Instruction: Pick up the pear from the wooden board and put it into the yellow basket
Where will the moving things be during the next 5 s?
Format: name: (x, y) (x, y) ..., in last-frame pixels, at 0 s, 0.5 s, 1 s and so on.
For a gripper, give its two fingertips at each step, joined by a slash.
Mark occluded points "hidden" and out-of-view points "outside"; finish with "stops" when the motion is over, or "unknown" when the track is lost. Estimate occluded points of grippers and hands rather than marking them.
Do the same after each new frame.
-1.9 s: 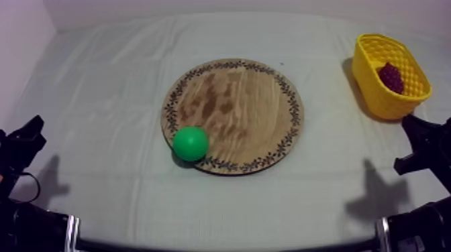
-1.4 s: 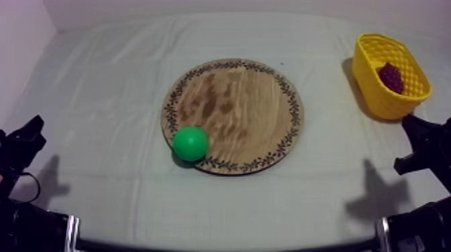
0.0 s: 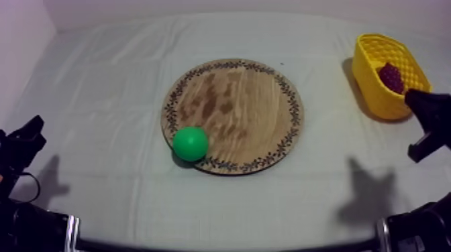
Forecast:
robot's right gripper: (401, 97)/(401, 97) (357, 32)/(358, 32) (265, 27)/(266, 26) (205, 65)/(206, 64) (188, 110)/(189, 110) (193, 122)/(193, 121) (167, 130)/(213, 116) (169, 128)/(222, 111) (171, 140)/(221, 122) (171, 151)/(218, 133) (174, 154)/(217, 138)

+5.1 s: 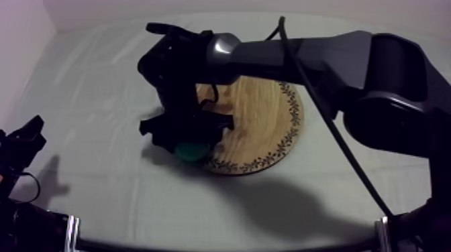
green ball-shaped toy fruit: (192, 144) (208, 112) (262, 40) (343, 7) (378, 21) (383, 55) (387, 90) (383, 84) stops
robot's right gripper: (177, 154)/(214, 139) (186, 142)/(218, 129) (234, 64)/(268, 53) (316, 3)/outside (372, 20)/(401, 22) (376, 63)/(404, 65) (375, 62)/(412, 67) (392, 44)/(429, 53) (403, 78)/(438, 85) (406, 109)/(425, 110) (412, 118)/(413, 118)

